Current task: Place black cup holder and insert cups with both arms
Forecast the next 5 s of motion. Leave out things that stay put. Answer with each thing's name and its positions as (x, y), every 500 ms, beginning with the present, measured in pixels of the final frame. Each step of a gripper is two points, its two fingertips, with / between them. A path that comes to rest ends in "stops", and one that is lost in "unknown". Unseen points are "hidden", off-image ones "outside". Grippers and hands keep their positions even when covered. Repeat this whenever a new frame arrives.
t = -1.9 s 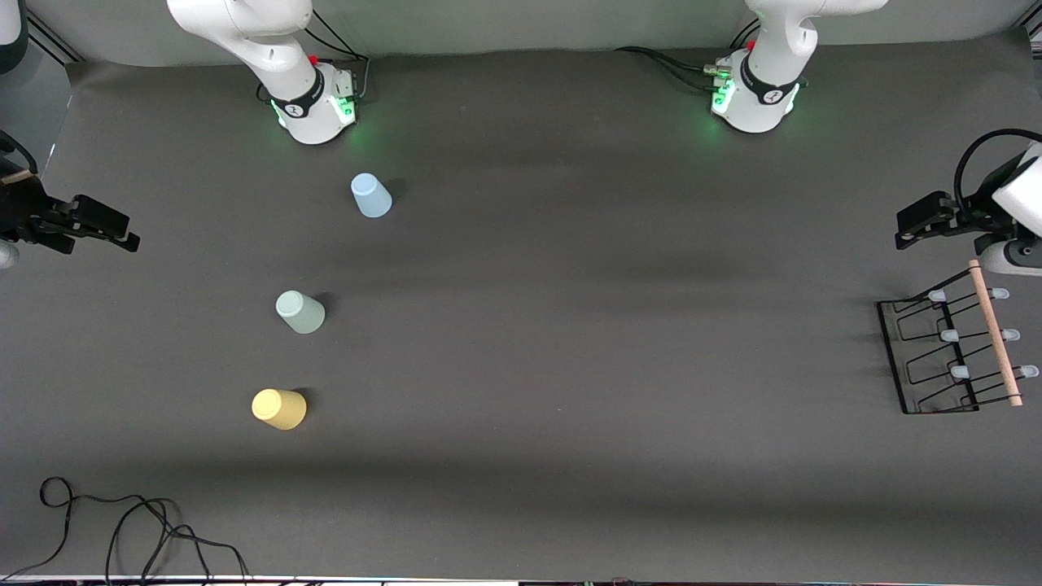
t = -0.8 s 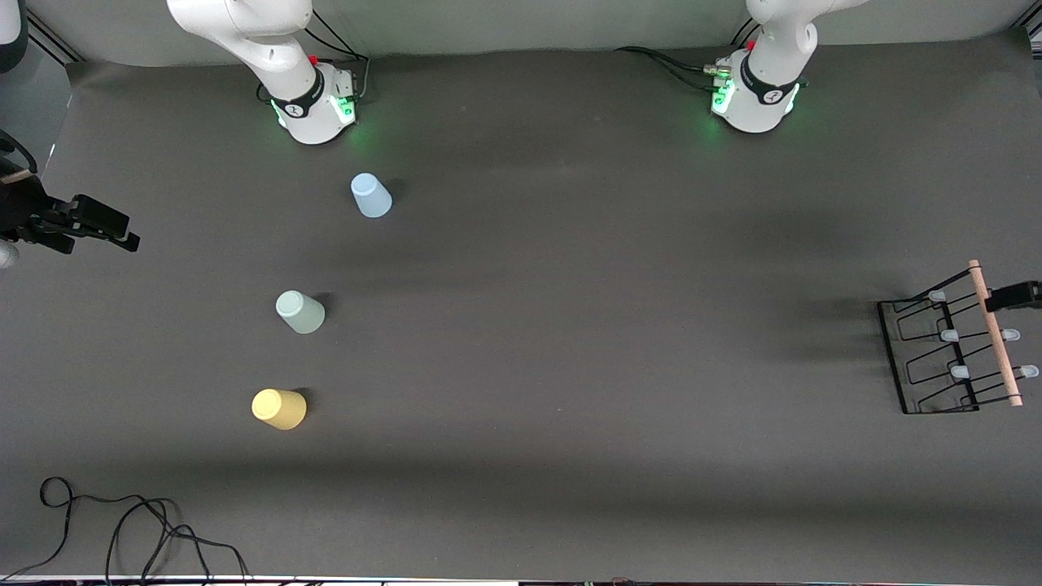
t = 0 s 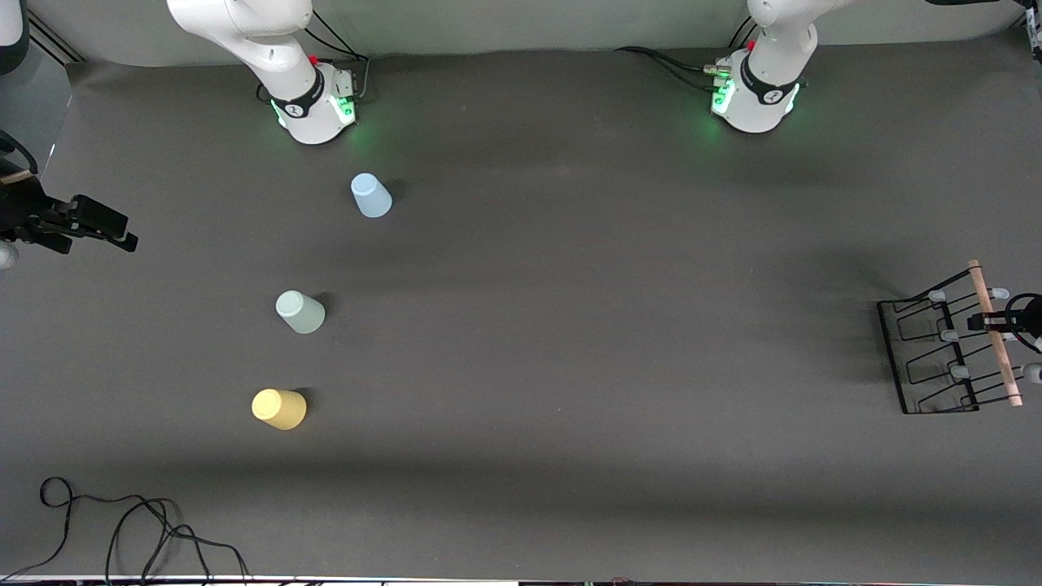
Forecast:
black wire cup holder with wooden handle: (954, 345) (922, 351) (843, 339) (724, 314) (627, 298) (553, 292) (510, 284) (495, 281) stops
pale green cup: (300, 311) (300, 311) (300, 311) (300, 311) (300, 311) (300, 311) (297, 314) (267, 304) (261, 277) (288, 245) (328, 226)
robot's left gripper: (972, 323)/(992, 323) (961, 334)/(971, 335) (862, 321)/(872, 322) (722, 296)/(732, 297) (601, 248)/(610, 249) (532, 253)/(541, 253) (497, 248)/(505, 248) (480, 244)/(489, 244) (463, 250)/(494, 251) (579, 327)/(632, 320) (759, 337)/(822, 329)
robot's right gripper: (72, 248)/(133, 247) (98, 247)/(159, 243) (137, 228)/(194, 224) (169, 222)/(223, 220) (234, 281)/(279, 280) (265, 304)/(307, 304) (277, 307)/(305, 307) (257, 306)/(287, 306) (187, 270)/(224, 271) (193, 240)/(228, 251) (339, 190)/(366, 214)

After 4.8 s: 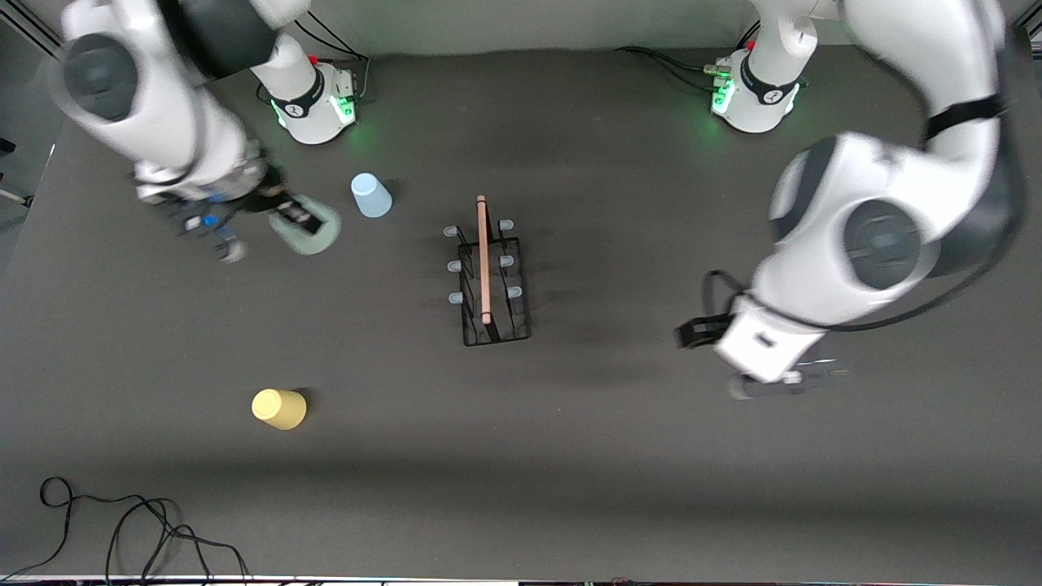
pale green cup: (306, 225) (367, 228) (429, 232) (458, 241) stops
yellow cup: (278, 409) (278, 409) (278, 409) (278, 409) (278, 409) (278, 409) (278, 409) (278, 409) (267, 401) (245, 387) (223, 373)
robot's left gripper: (691, 343)/(750, 333) (855, 319)/(921, 308) (867, 261)/(940, 254) (893, 232)/(967, 230) stops
robot's right gripper: (283, 208)/(314, 229) (407, 177)/(431, 201) (428, 206)/(448, 229) (450, 222)/(469, 244) (432, 202)/(462, 239) (302, 245)/(347, 274) (173, 344)/(226, 354) (212, 404)/(260, 410) (246, 411)/(289, 416) (257, 407)/(288, 411) (219, 383)/(254, 387)

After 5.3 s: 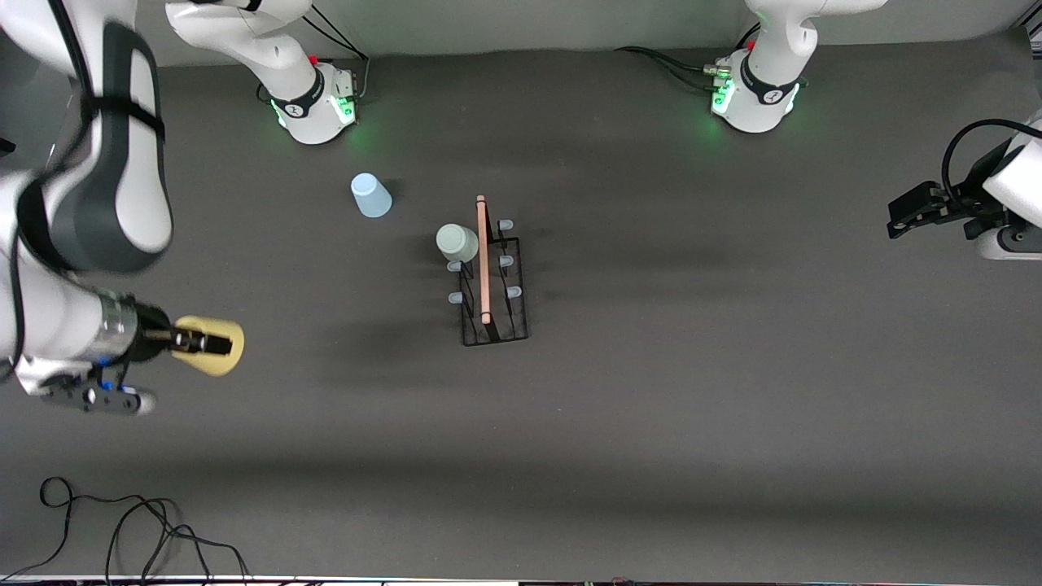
yellow cup: (208, 345) (304, 285) (429, 272) (447, 292) (453, 302) stops
robot's right gripper: (190, 339)/(228, 345) (286, 273)/(320, 295) (417, 252)/(442, 280) (434, 276)/(456, 301) (441, 291)/(461, 315) (440, 278)/(470, 313) (381, 240)/(422, 276) (229, 248)/(284, 265) (107, 243)/(163, 245) (70, 243)/(132, 242) (67, 243)/(130, 242)

